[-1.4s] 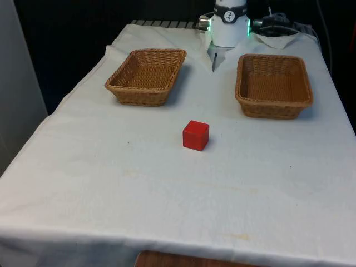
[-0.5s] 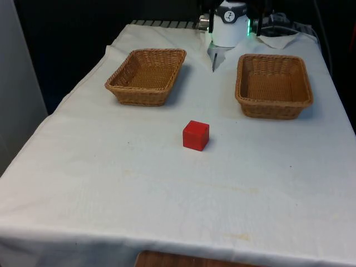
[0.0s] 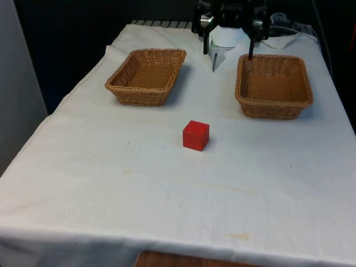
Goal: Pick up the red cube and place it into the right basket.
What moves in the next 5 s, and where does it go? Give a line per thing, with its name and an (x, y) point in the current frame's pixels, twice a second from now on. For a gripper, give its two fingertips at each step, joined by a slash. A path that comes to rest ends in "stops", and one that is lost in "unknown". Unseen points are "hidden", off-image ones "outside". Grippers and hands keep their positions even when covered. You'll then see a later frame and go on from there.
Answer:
red cube: (196, 135) (196, 135) (196, 135) (196, 135) (196, 135) (196, 135) (196, 134) (195, 132) (196, 121) (197, 102) (198, 85)
black two-finger gripper: (205, 53)/(250, 59) (198, 71)/(240, 76) (190, 90)/(231, 93) (183, 110)/(222, 114) (180, 124)/(217, 129) (179, 130)/(214, 137) (180, 131)/(212, 139) (183, 130)/(209, 137) (186, 121)/(208, 127) (186, 104)/(210, 107) (186, 89)/(211, 91)

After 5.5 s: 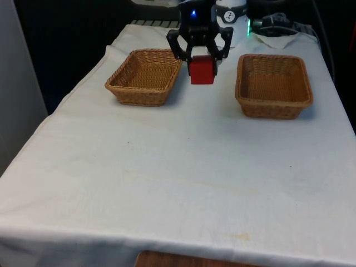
red cube: (202, 70) (201, 62) (191, 55) (178, 52) (166, 51) (156, 54) (145, 59) (143, 66) (147, 74) (149, 77) (149, 77)
black two-finger gripper: (190, 75)/(215, 75) (189, 67)/(214, 67) (180, 60)/(203, 60) (167, 56)/(190, 57) (156, 55)/(177, 57) (145, 57)/(166, 60) (136, 61)/(155, 64) (134, 68)/(153, 71) (134, 71)/(158, 73) (132, 70)/(161, 72) (133, 66)/(164, 67)

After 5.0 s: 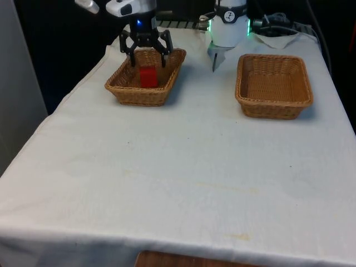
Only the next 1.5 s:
black two-finger gripper: (133, 66)/(164, 67) (135, 57)/(167, 55) (139, 50)/(172, 47) (143, 43)/(178, 39)

